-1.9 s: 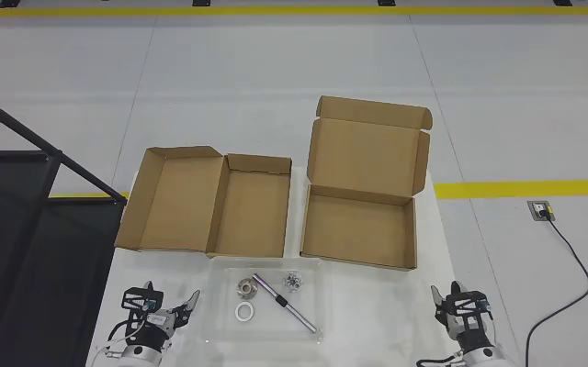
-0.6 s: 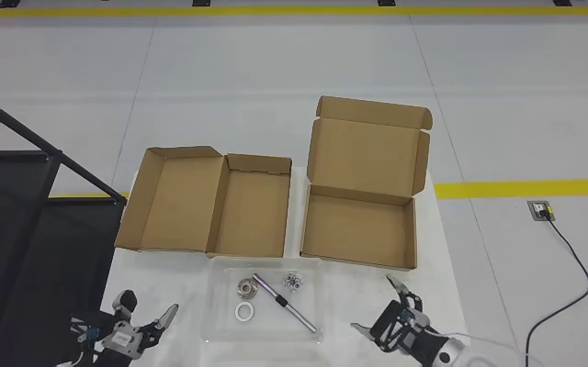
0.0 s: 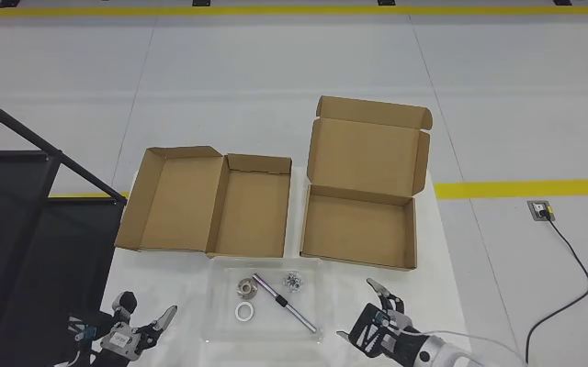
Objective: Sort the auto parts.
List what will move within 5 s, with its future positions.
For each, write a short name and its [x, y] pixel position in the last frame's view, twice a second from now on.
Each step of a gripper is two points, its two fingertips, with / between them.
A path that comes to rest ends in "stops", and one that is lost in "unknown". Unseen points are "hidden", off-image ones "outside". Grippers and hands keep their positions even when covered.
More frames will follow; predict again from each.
round silver perforated hub: [292, 281] [292, 281] [292, 281] [292, 281] hidden hidden [284, 284] [334, 247] hidden hidden hidden
left gripper: [116, 305]/[175, 306] [126, 302]/[185, 304] [127, 302]/[185, 304] [131, 303]/[190, 307] [129, 304]/[188, 307] [130, 304]/[189, 306] [135, 303]/[194, 307] [138, 306]/[197, 311] stops
right gripper: [336, 332]/[367, 279] [288, 317]/[301, 264] [279, 310]/[290, 263] [280, 307]/[292, 264] [279, 305]/[292, 266] [283, 294]/[293, 272] [280, 294]/[285, 274] [328, 255]/[340, 239] [328, 245]/[347, 229] [327, 235]/[353, 218] [327, 225]/[360, 207]

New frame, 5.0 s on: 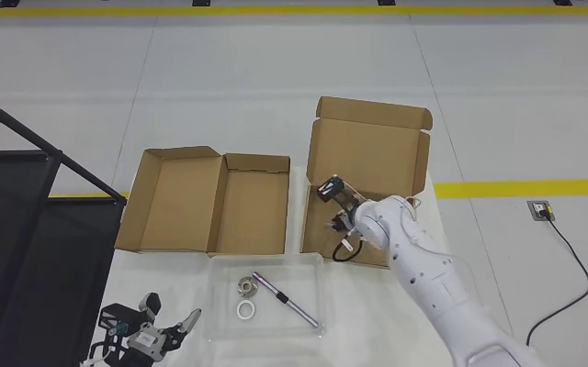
metal rod with black band: [286, 300] [286, 300] [286, 300] [286, 300] hidden hidden hidden hidden [316, 260] [339, 241] [369, 222]
right gripper: [327, 225]/[360, 207] [305, 254]/[332, 227] [282, 284]/[303, 247] [260, 313]/[275, 267] [271, 312]/[282, 275] [278, 309]/[288, 285] [282, 305]/[288, 295] [280, 304]/[287, 295] [302, 274]/[310, 267] [334, 244]/[343, 236] [363, 225]/[372, 217]

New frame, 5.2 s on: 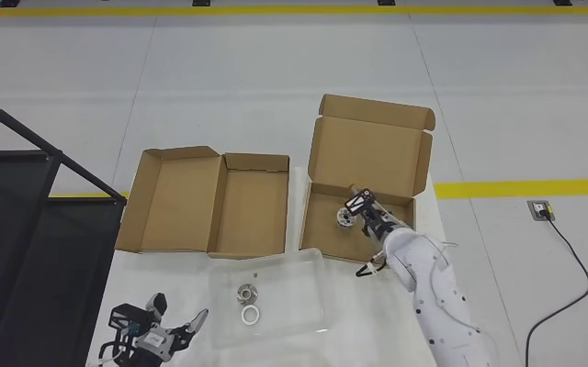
metal rod with black band: [379, 217] [379, 225] [379, 230] [381, 232] stops
left gripper: [149, 305]/[208, 309] [153, 304]/[211, 309] [151, 304]/[210, 309] [151, 305]/[210, 309] [151, 304]/[210, 309] [150, 304]/[210, 308] [137, 303]/[197, 306] [130, 303]/[190, 305] [140, 305]/[196, 310] [155, 306]/[205, 318] [166, 308]/[212, 325]
right gripper: [372, 220]/[381, 213] [374, 227]/[383, 220] [371, 234]/[386, 224] [369, 238]/[390, 223] [366, 238]/[393, 221] [356, 232]/[391, 217] [326, 277]/[349, 241] [296, 308]/[309, 257] [282, 309]/[294, 257] [272, 305]/[284, 255] [263, 303]/[274, 255]

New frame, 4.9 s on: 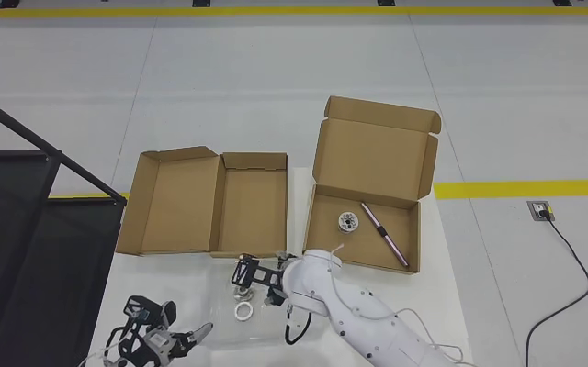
left gripper: [167, 307]/[212, 324] [159, 312]/[210, 328] [170, 328]/[217, 354] [177, 352]/[219, 365] outside outside [203, 361]/[239, 365] [186, 355]/[221, 365] [144, 338]/[176, 361] [137, 333]/[170, 349] [138, 333]/[171, 349]
right gripper: [265, 302]/[277, 253] [257, 309]/[266, 260] [252, 317]/[261, 262] [264, 313]/[274, 259] [272, 313]/[284, 258] [273, 316]/[284, 260] [265, 322]/[273, 266] [254, 324]/[261, 270] [241, 319]/[248, 270] [230, 325]/[237, 278] [235, 320]/[243, 286]

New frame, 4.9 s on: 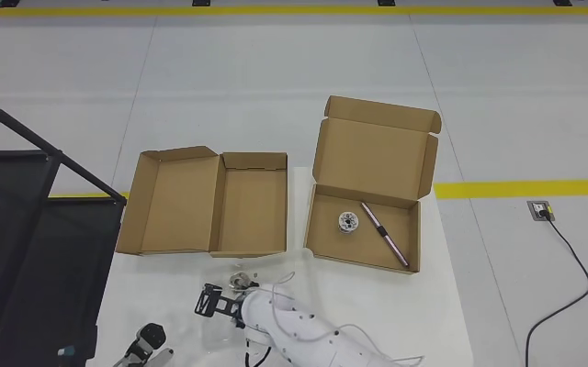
white ring washer: hidden hidden hidden [236, 275] [249, 243] [254, 234] [261, 225] [262, 227] hidden hidden [270, 228]
left gripper: [140, 333]/[173, 350] [134, 332]/[166, 348] [118, 332]/[146, 346] [98, 331]/[122, 345] [98, 332]/[122, 346] [99, 330]/[123, 344] [96, 334]/[120, 348] [95, 335]/[119, 349] [93, 333]/[115, 347] [90, 331]/[110, 346] [87, 332]/[106, 346]
right gripper: [234, 321]/[243, 284] [237, 315]/[243, 291] [236, 308]/[242, 289] [231, 286]/[237, 268] [243, 252]/[250, 234] [248, 244]/[255, 225] [254, 234]/[266, 217] [257, 236]/[267, 219] [247, 236]/[271, 213] [237, 247]/[263, 215] [232, 276]/[234, 230]

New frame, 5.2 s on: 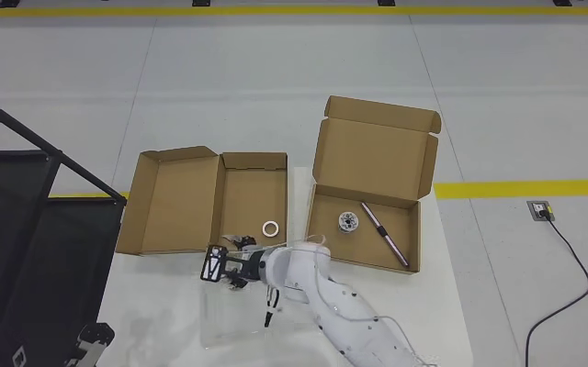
right gripper: [230, 287]/[223, 237] [234, 306]/[235, 262] [233, 302]/[238, 263] [232, 305]/[238, 266] [233, 311]/[237, 269] [233, 316]/[237, 273] [234, 313]/[238, 273] [234, 308]/[238, 273] [232, 304]/[237, 272] [225, 303]/[231, 270] [227, 295]/[231, 272]

